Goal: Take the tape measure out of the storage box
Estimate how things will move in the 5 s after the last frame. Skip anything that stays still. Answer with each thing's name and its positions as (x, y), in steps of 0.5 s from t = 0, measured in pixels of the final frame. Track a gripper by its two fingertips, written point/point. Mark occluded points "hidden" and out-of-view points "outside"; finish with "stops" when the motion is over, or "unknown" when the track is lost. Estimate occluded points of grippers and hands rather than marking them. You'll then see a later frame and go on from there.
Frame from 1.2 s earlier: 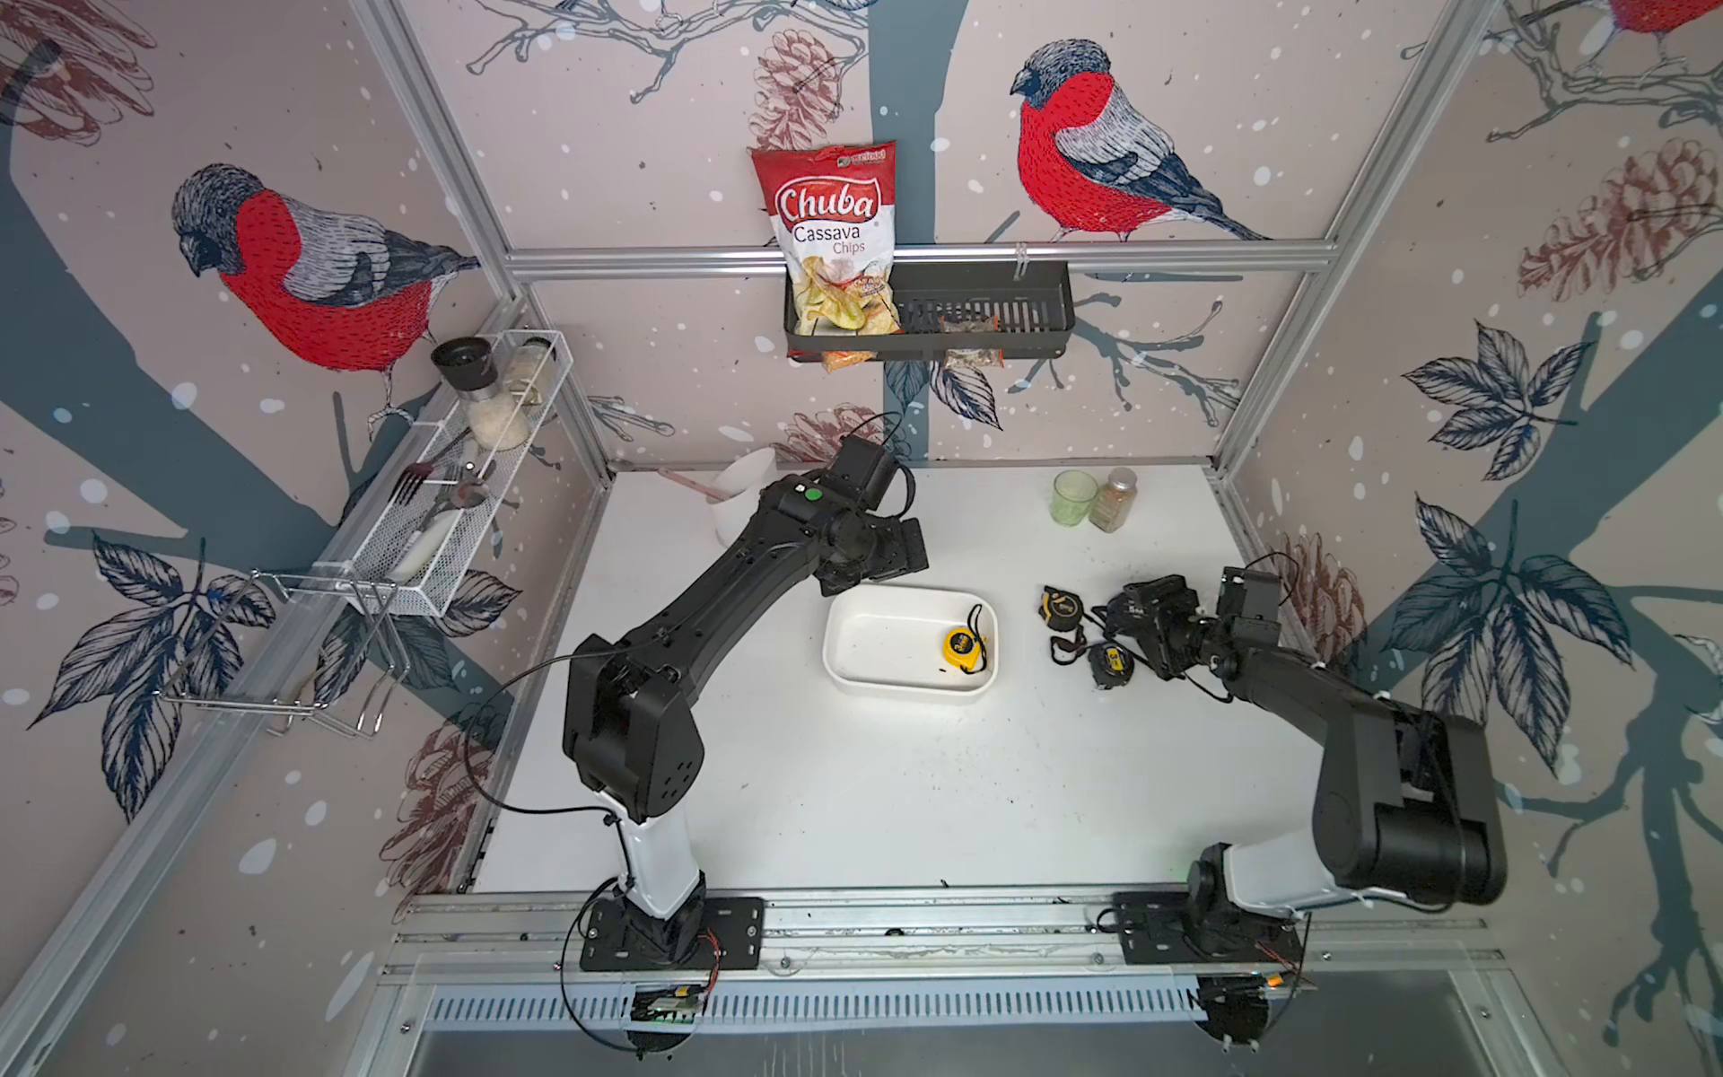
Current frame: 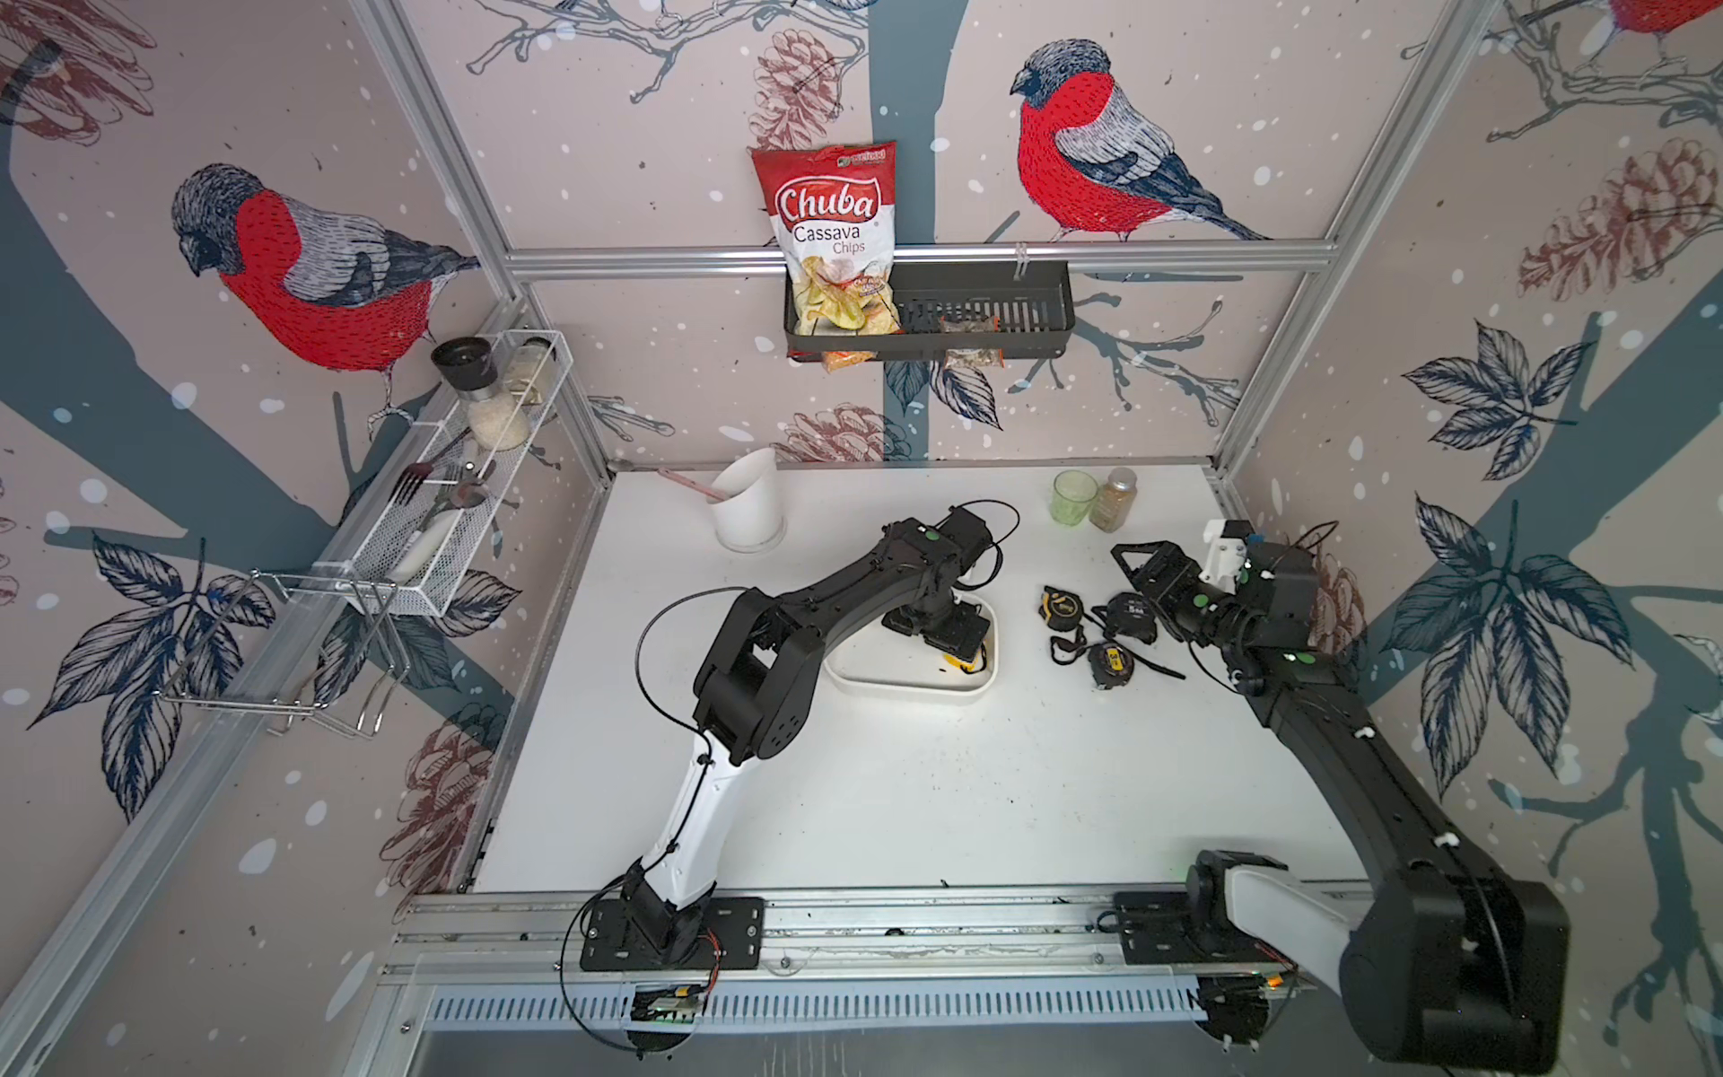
yellow tape measure: (964, 649) hidden hidden hidden hidden (971, 595) (989, 593) (1006, 581) (1031, 609) (1036, 666) (1032, 657)
robot's left gripper: (914, 633)/(969, 657) (929, 640)/(983, 665) (929, 638)/(976, 658) (931, 628)/(962, 641) (926, 584)/(961, 598) (934, 605)/(969, 619) (955, 599)/(989, 613) (948, 595)/(998, 617) (896, 565)/(957, 577) (897, 538)/(961, 544) (873, 542)/(939, 546)
robot's right gripper: (1115, 549)/(1141, 584) (1114, 552)/(1138, 589) (1114, 552)/(1135, 586) (1106, 562)/(1123, 592) (1016, 585)/(1033, 612) (986, 570)/(997, 593) (969, 580)/(973, 589) (988, 563)/(993, 571) (1029, 600)/(1036, 608) (1028, 656)/(1038, 664) (1023, 637)/(1035, 644)

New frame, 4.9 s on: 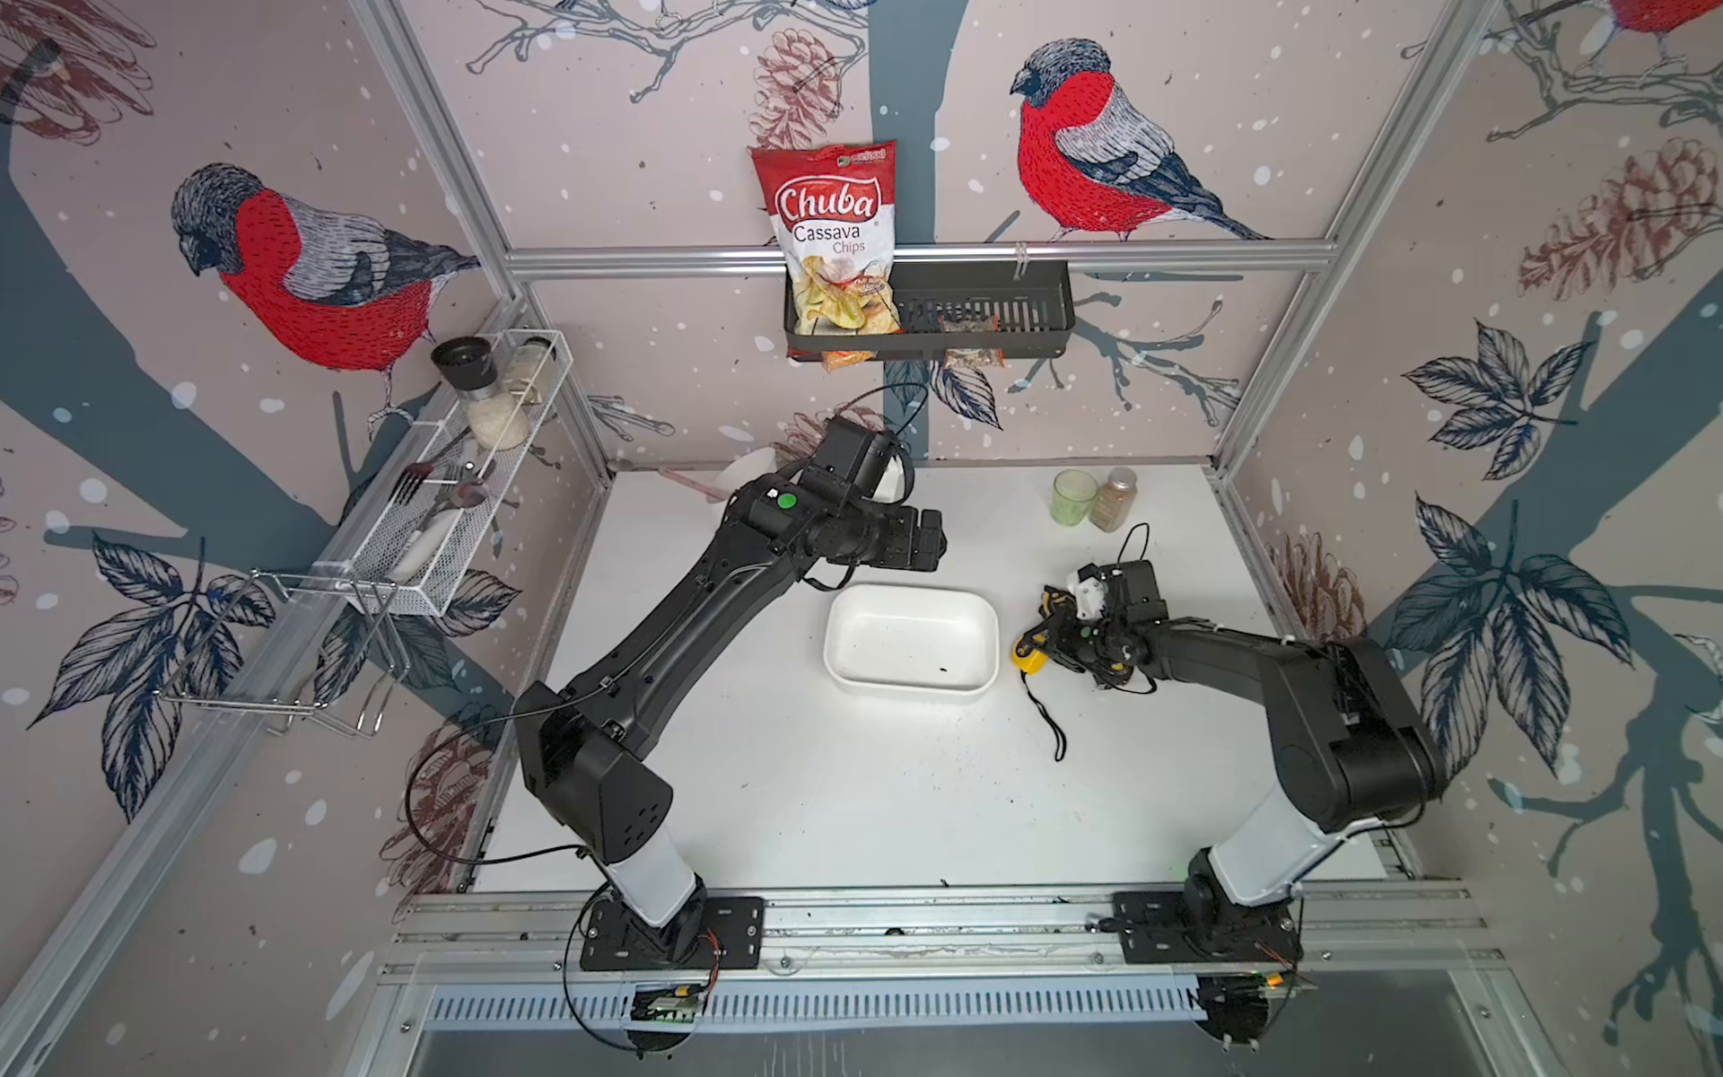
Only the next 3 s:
robot's left gripper: (878, 543)/(944, 547) (860, 546)/(926, 547) (832, 559)/(899, 558) (710, 569)/(778, 556) (641, 644)/(705, 626) (640, 621)/(704, 603) (639, 619)/(704, 601)
robot's right gripper: (1024, 639)/(1035, 646) (1019, 641)/(1049, 656) (1023, 631)/(1072, 652) (1061, 579)/(1120, 591) (1156, 604)/(1223, 624) (1143, 597)/(1208, 612) (1140, 595)/(1206, 609)

